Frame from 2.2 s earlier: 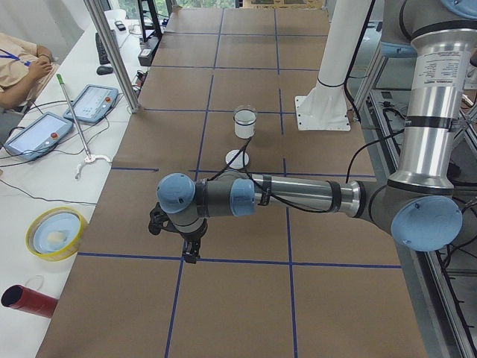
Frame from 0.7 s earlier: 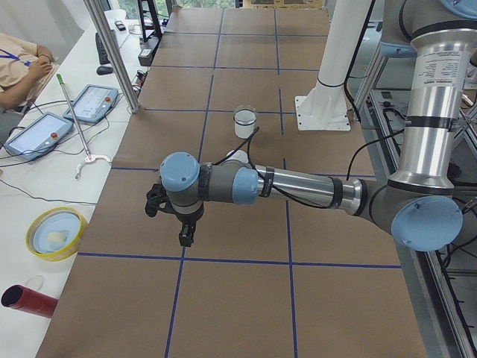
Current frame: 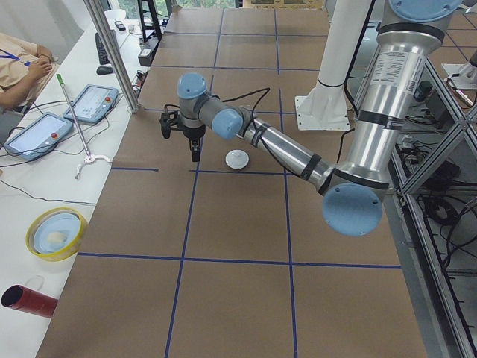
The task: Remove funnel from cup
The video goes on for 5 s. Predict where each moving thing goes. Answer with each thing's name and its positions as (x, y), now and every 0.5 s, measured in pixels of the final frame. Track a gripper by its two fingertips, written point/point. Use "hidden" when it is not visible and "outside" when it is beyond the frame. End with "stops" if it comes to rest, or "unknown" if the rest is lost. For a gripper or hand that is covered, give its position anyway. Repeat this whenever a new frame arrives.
clear glass funnel: hidden hidden hidden (245, 115) (245, 115) (246, 114) (248, 112) (242, 101) (212, 102) (183, 111) (177, 127)
robot's left gripper: (196, 164)/(195, 144) (217, 121)/(206, 106) (237, 108)/(223, 99) (241, 111)/(227, 103) (244, 115)/(233, 109) (242, 114)/(238, 112) (240, 109)/(240, 109) (235, 98)/(234, 98) (199, 92)/(198, 91) (175, 101)/(174, 100) (167, 120)/(166, 119)

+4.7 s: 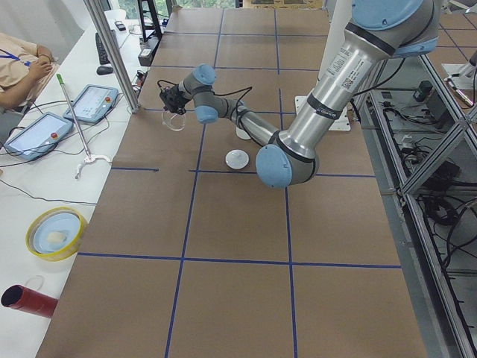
clear glass funnel: (174, 120) (179, 133) (182, 139) stops
robot's left gripper: (167, 110)/(166, 110) (170, 125)/(170, 124) (178, 131)/(177, 129) (181, 135)/(175, 126) (198, 134)/(188, 118) (220, 141)/(209, 126) (237, 150)/(227, 136) (246, 156)/(237, 144) (243, 158)/(236, 147) stops

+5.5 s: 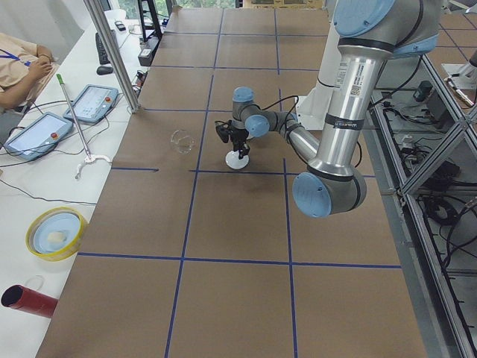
round white lid: (237, 159) (237, 159) (233, 148) (226, 128) (231, 119) (239, 114) (241, 114) (243, 115) stops
robot's left gripper: (241, 159)/(236, 152) (240, 160)/(235, 153) (236, 157)/(232, 152) (228, 130)/(224, 125) (234, 112)/(229, 108) (243, 113)/(239, 110) (245, 113)/(241, 110) (246, 114)/(242, 110) stops

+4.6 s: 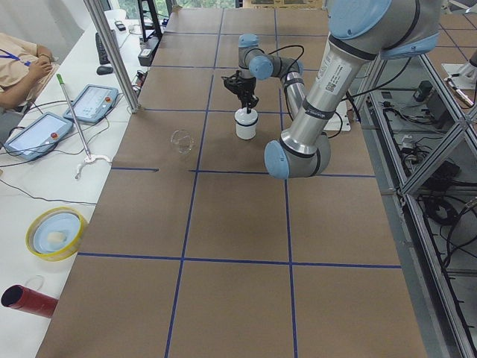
robot's left gripper: (249, 114)/(244, 111) (249, 114)/(245, 111) (251, 116)/(246, 112) (251, 116)/(242, 107) (219, 122)/(213, 110) (180, 167)/(184, 150) (159, 244)/(170, 218) (159, 256)/(171, 228) (167, 257)/(178, 230) (175, 267)/(185, 239) (178, 268)/(188, 240)

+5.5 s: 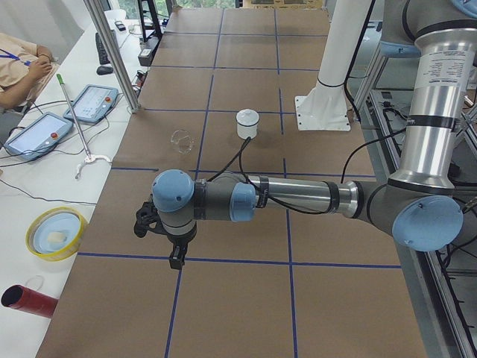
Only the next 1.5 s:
robot's left gripper: (181, 262)/(189, 234) (186, 265)/(192, 236) (189, 270)/(196, 240) (190, 272)/(198, 242)

